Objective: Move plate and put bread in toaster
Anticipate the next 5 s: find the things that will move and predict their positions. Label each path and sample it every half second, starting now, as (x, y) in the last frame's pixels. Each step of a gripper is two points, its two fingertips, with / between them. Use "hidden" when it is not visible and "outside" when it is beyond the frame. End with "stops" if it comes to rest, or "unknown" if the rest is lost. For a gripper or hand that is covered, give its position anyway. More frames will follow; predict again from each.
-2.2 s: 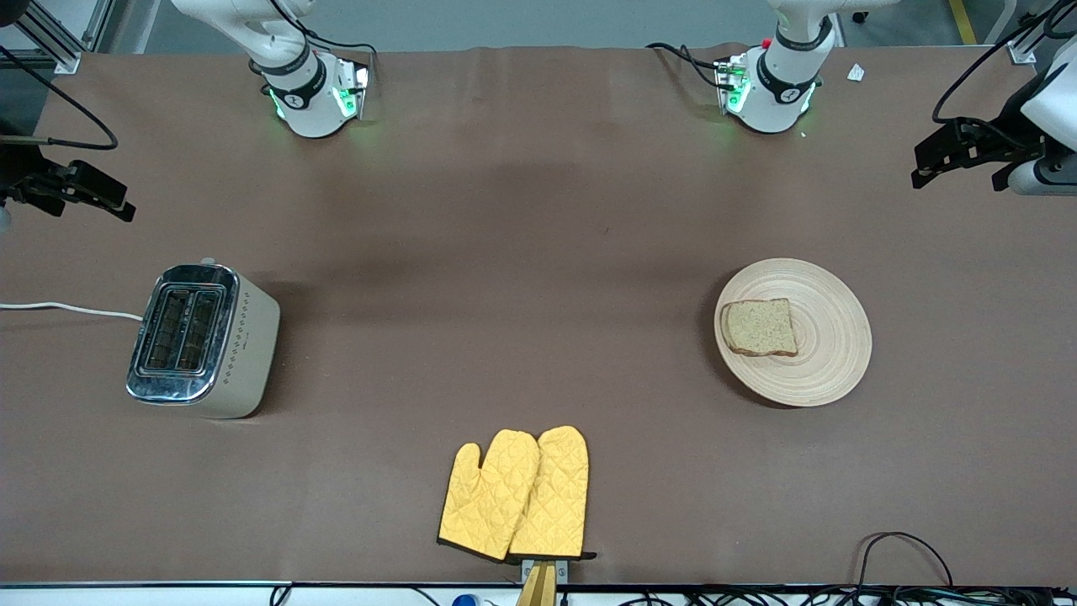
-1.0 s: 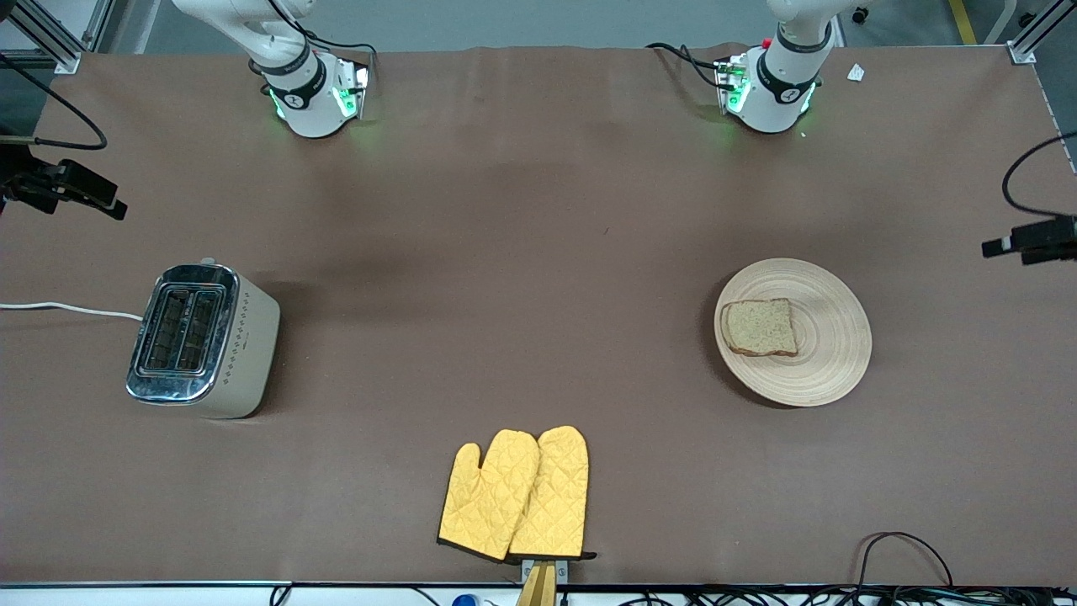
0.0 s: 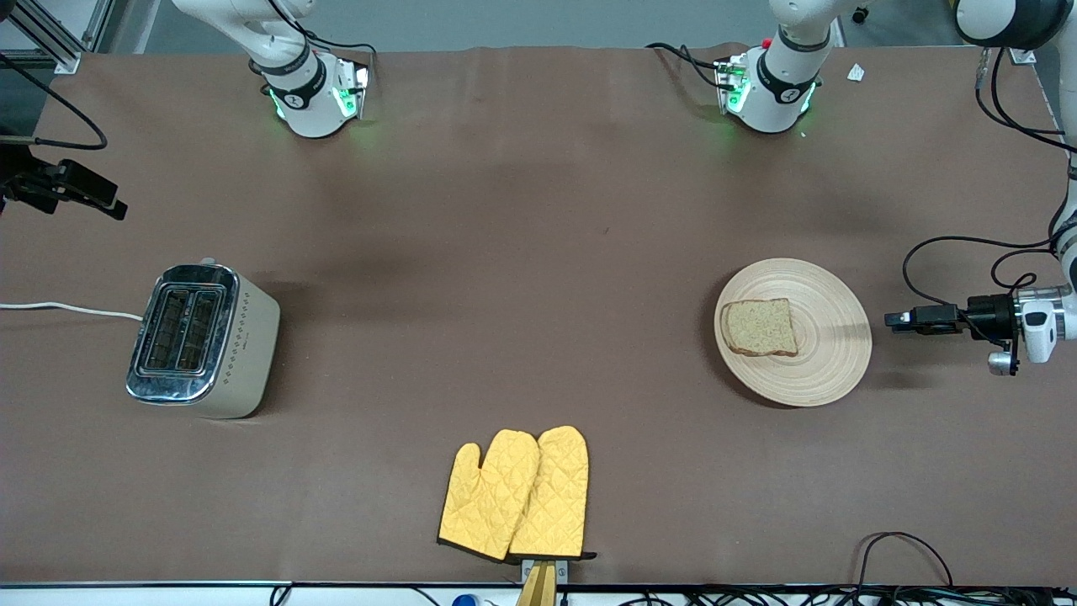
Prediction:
round wooden plate: (793, 332) (793, 332) (793, 332) (783, 338) (760, 353) (700, 348) (636, 341) (574, 335) (543, 332) (526, 330) (525, 330)
slice of bread: (759, 327) (759, 327) (759, 327) (748, 333) (723, 346) (664, 339) (602, 331) (542, 325) (513, 323) (497, 322) (496, 322)
robot's left gripper: (886, 321)/(893, 328) (870, 329)/(874, 334) (855, 334)/(857, 337) (851, 339)/(852, 341) (828, 360)/(828, 361) (777, 364)/(777, 365) (703, 359)/(704, 361) (636, 353)/(638, 354) (588, 347)/(589, 348) (581, 345)/(588, 351) (630, 383)/(651, 389)
robot's right gripper: (58, 208)/(122, 214) (58, 208)/(122, 214) (58, 208)/(122, 214) (58, 208)/(122, 214) (92, 222)/(154, 224) (222, 279)/(272, 284) (310, 313)/(354, 322) (350, 314)/(392, 328) (394, 317)/(433, 335) (418, 310)/(454, 331) (450, 293)/(481, 308)

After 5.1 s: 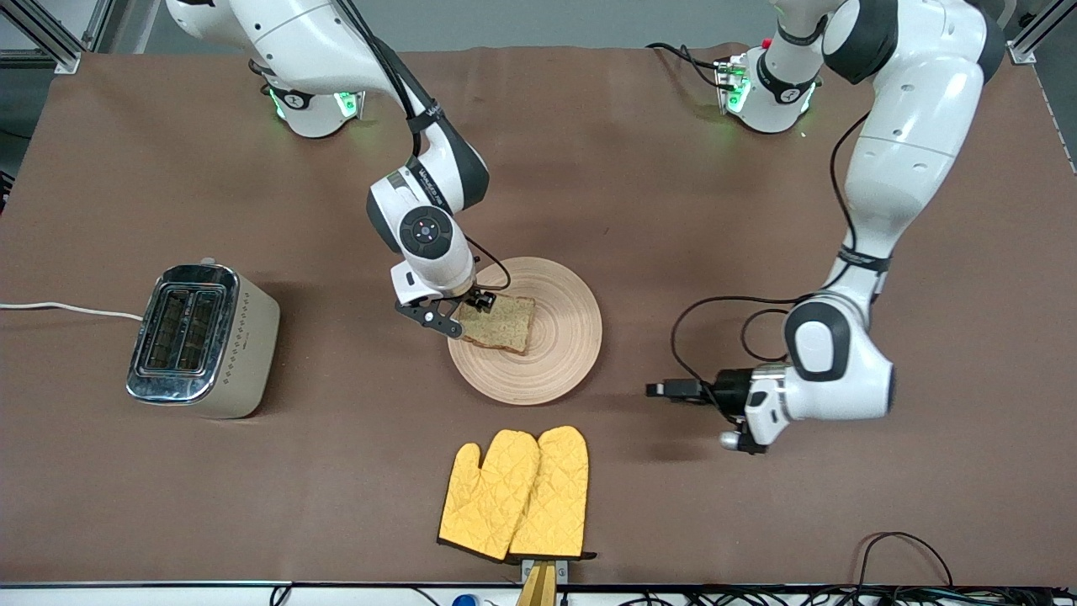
slice of bread: (496, 322) (496, 322) (496, 322) (496, 322) (496, 322) (492, 322) (473, 321) (408, 315) (326, 307) (241, 309) (179, 318)
robot's left gripper: (643, 389)/(666, 394) (728, 416)/(761, 413) (773, 399)/(821, 386) (816, 329)/(877, 317) (896, 280)/(966, 270) (944, 214)/(1019, 212) (910, 197)/(984, 198) stops
robot's right gripper: (450, 294)/(480, 307) (449, 300)/(471, 309) (451, 301)/(472, 311) (455, 304)/(470, 311) (460, 307)/(467, 310) (463, 308)/(464, 309) (442, 302)/(443, 303) (385, 291)/(386, 291) (301, 278)/(302, 278) (227, 290)/(229, 291) (157, 297)/(158, 298)

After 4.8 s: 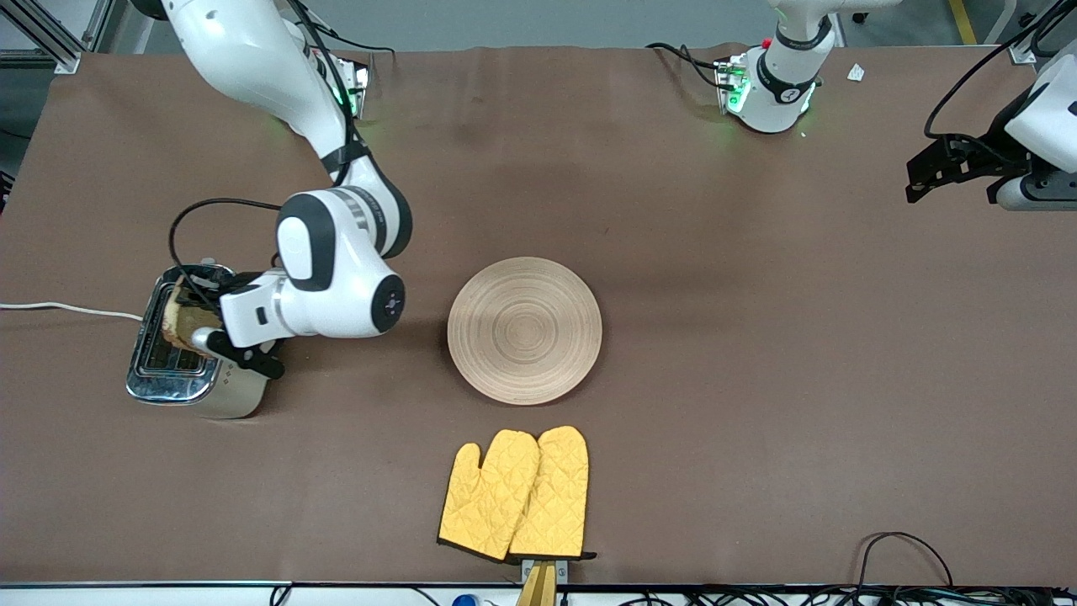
slice of bread: (190, 316) (163, 320) (154, 315) (160, 315) (161, 317) (159, 322) (162, 325) hidden hidden hidden (188, 335)
robot's left gripper: (912, 196)/(986, 197) (915, 196)/(989, 196) (924, 197)/(998, 196) (933, 198)/(1007, 196) stops
robot's right gripper: (178, 296)/(180, 297) (149, 301)/(151, 302) (139, 296)/(141, 297) (145, 295)/(147, 296) (147, 300)/(148, 301) (143, 306)/(144, 307) (150, 309)/(152, 310) (159, 312)/(186, 321) (195, 306)/(252, 330) (174, 298)/(233, 324) (73, 255)/(138, 272)

